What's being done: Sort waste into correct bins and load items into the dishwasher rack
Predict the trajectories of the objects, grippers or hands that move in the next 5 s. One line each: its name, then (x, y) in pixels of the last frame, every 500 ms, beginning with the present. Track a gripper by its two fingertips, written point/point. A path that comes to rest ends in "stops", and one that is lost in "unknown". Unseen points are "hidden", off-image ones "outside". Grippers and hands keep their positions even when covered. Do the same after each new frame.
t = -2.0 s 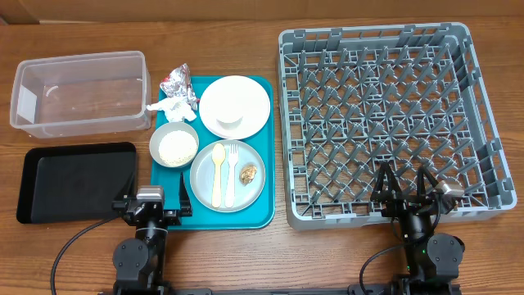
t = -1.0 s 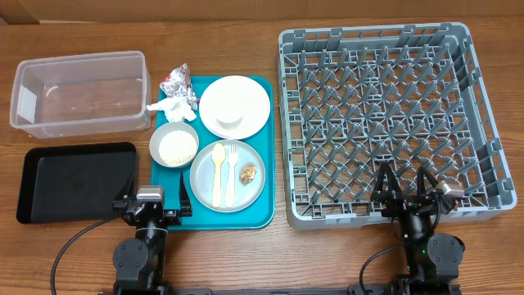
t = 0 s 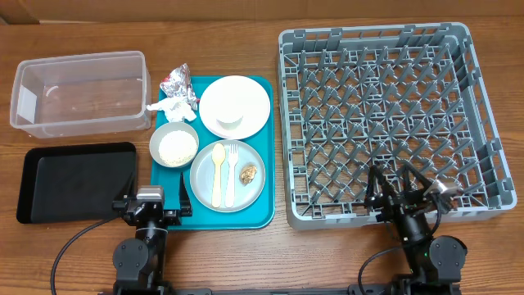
white cup: (229, 113) (229, 113) (229, 113) (229, 113) (229, 113) (229, 113) (229, 113) (229, 114) (233, 103) (252, 71) (277, 97)
robot's left gripper: (135, 173)/(181, 174) (135, 173)/(181, 174) (135, 173)/(181, 174) (163, 167)/(203, 177) (171, 121)/(211, 118) (196, 105)/(229, 107) (209, 106)/(223, 106) (212, 110)/(219, 110) (214, 95)/(214, 95) (233, 68)/(234, 68) (256, 87)/(256, 87)
robot's right gripper: (372, 165)/(404, 163) (380, 154)/(420, 158) (348, 127)/(382, 137) (372, 150)/(413, 149) (371, 150)/(412, 151) (370, 155)/(411, 157) (371, 160)/(412, 164) (371, 165)/(412, 169) (373, 159)/(414, 162) (345, 152)/(370, 135) (334, 137)/(337, 109)

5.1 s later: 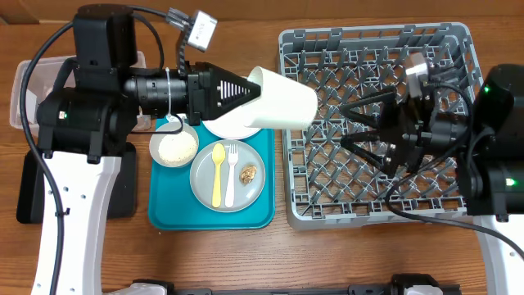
white cup: (281, 100) (282, 99) (277, 93) (270, 103) (274, 111) (281, 119) (290, 90) (332, 67) (417, 141) (415, 160) (406, 163)
robot's left gripper: (258, 89)/(258, 89) (262, 92)/(262, 93) (256, 88)/(256, 88) (246, 96)/(246, 96) (257, 105)/(257, 105) (258, 111)/(258, 111) (223, 82)/(242, 101) (182, 93)/(216, 118) (166, 97)/(206, 113) stops
robot's right gripper: (332, 139)/(334, 109) (299, 123)/(302, 91) (289, 113)/(295, 81) (287, 122)/(288, 86) (281, 142)/(274, 99) (281, 136)/(274, 103) (284, 117)/(281, 90) (329, 76)/(347, 85) (421, 142)/(450, 157) (400, 154)/(426, 163) (403, 158)/(429, 168)

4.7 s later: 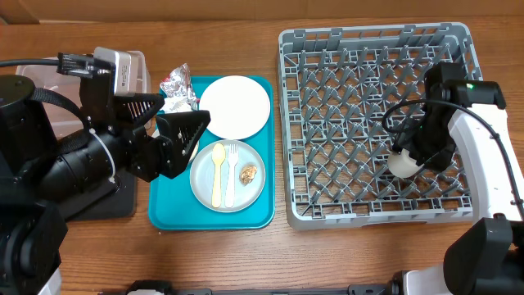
yellow spoon: (218, 174) (218, 174) (218, 174) (218, 174) (218, 174) (218, 174) (218, 174) (218, 174) (218, 174) (224, 174) (264, 134)
robot's left gripper: (165, 100)/(207, 114) (165, 100)/(207, 115) (165, 100)/(208, 115) (121, 122)/(177, 124) (168, 124)/(200, 121) (169, 162)/(199, 163) (74, 212)/(124, 180) (67, 222)/(118, 188) (67, 222)/(118, 188) (67, 222)/(118, 188) (66, 217)/(117, 183)
robot's right gripper: (399, 155)/(425, 164) (403, 156)/(430, 166) (397, 148)/(432, 162) (368, 103)/(407, 111) (329, 116)/(368, 109) (328, 125)/(366, 119) (239, 133)/(269, 130) (199, 172)/(216, 169) (208, 174)/(224, 173) (226, 175)/(230, 175) (228, 139)/(232, 138)

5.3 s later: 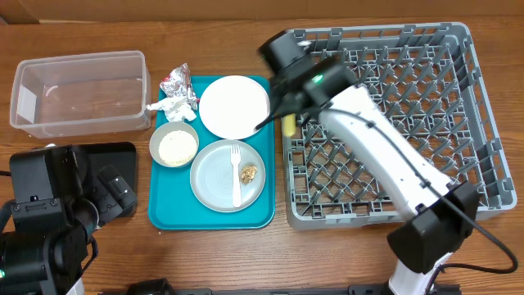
yellow spoon: (289, 107) (293, 143) (294, 152) stops
white fork: (236, 175) (236, 175) (236, 175) (236, 175) (236, 175) (236, 175) (252, 154) (273, 131) (298, 140) (305, 143) (305, 143)
robot's left gripper: (66, 217)/(117, 183) (66, 217)/(117, 183) (66, 217)/(117, 183) (66, 217)/(117, 183) (66, 217)/(117, 183) (66, 217)/(117, 183) (66, 217)/(117, 183) (66, 217)/(117, 183) (66, 217)/(117, 183) (65, 213)/(116, 180) (98, 178)/(143, 150)
robot's right gripper: (290, 96)/(294, 96) (283, 117)/(308, 113) (229, 147)/(246, 144) (223, 165)/(237, 163) (229, 172)/(243, 170) (233, 174)/(240, 173) (231, 158)/(235, 158) (283, 118)/(287, 117) (295, 126)/(315, 123) (289, 110)/(316, 108) (322, 99)/(359, 98)

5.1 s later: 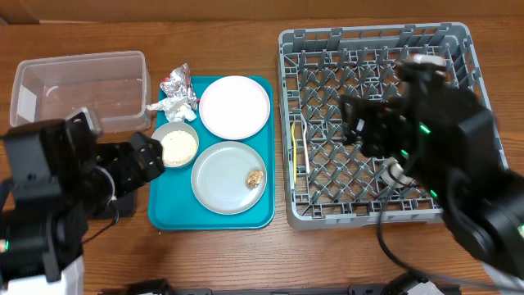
grey plate: (228, 178) (228, 178) (227, 180) (226, 187) (194, 185) (130, 187) (70, 195) (57, 195) (78, 164) (75, 158) (86, 152)
brown food scrap: (255, 179) (255, 179) (253, 181) (250, 191) (226, 186) (165, 179) (101, 180) (83, 189) hidden hidden (121, 199)
robot's left gripper: (120, 169)/(162, 145) (184, 198)/(211, 189) (190, 205)/(204, 198) (194, 206)/(194, 206) (171, 202)/(171, 202) (105, 222)/(105, 222) (60, 243)/(60, 243) (41, 237)/(41, 236) (57, 208)/(57, 208) (45, 203)/(45, 203) (45, 153)/(45, 153)
robot's right gripper: (346, 101)/(394, 103) (345, 108)/(394, 111) (342, 110)/(390, 112) (343, 110)/(390, 113) (342, 107)/(389, 110) (342, 107)/(389, 110) (341, 106)/(388, 109) (339, 101)/(386, 104) (340, 105)/(387, 108) (340, 103)/(386, 106) (335, 104)/(382, 106)

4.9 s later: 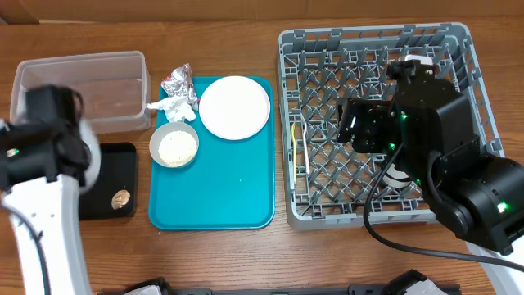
grey plate: (74, 154) (133, 145) (193, 136) (231, 130) (271, 115) (363, 86) (414, 82) (400, 94) (396, 97) stops
robot's left gripper: (35, 185)/(35, 185) (140, 121)/(140, 121) (158, 131)/(158, 131) (181, 135)/(185, 136) (156, 122)/(196, 128) (128, 126)/(173, 128) (82, 136)/(144, 130) (83, 133)/(144, 126) (83, 132)/(144, 125) (83, 132)/(144, 125) (92, 143)/(149, 130)
robot's right gripper: (339, 103)/(386, 106) (290, 132)/(331, 111) (256, 143)/(274, 112) (263, 123)/(265, 119) (298, 107)/(302, 105) (411, 87)/(416, 87) (434, 82)/(439, 82) (412, 92)/(419, 91) (382, 75)/(413, 74) (314, 90)/(344, 84) (315, 102)/(344, 98)

